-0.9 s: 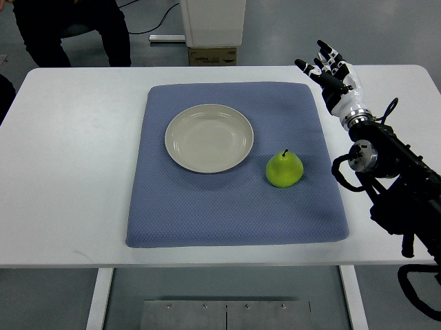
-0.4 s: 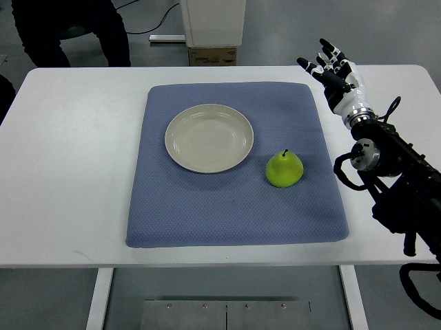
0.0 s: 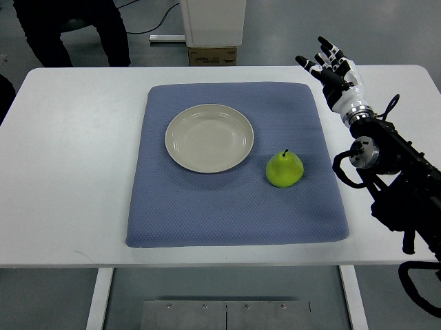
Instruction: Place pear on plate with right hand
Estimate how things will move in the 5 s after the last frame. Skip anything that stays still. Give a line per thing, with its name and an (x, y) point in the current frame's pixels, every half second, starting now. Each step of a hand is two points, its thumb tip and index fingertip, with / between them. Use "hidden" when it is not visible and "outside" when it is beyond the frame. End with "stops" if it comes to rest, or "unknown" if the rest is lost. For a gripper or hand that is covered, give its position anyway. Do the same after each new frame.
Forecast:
green pear: (285, 169) (285, 169) (285, 169) (285, 169) (285, 169) (285, 169) (285, 169) (285, 169) (284, 162) (283, 144) (261, 116)
black and white robot hand: (296, 58)/(319, 37) (297, 60)/(319, 37) (296, 71)/(316, 37) (310, 97)/(322, 50) (311, 129)/(316, 77) (298, 160)/(296, 108) (283, 175)/(279, 125) (280, 181)/(276, 134) (279, 178)/(276, 134) (276, 158)/(274, 119) (252, 132)/(252, 94)

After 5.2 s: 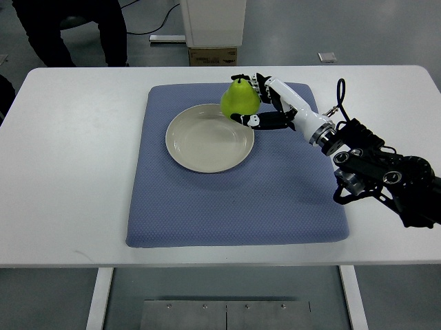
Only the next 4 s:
green pear: (240, 100) (232, 113) (223, 125) (217, 132) (223, 130) stops
black and white robot hand: (232, 116)/(232, 78) (222, 128)/(225, 91) (213, 139)/(219, 104) (213, 146)/(217, 105) (210, 146)/(214, 103) (230, 136)/(236, 93) (260, 114)/(272, 80) (290, 91)/(309, 67) (320, 67)/(345, 54)

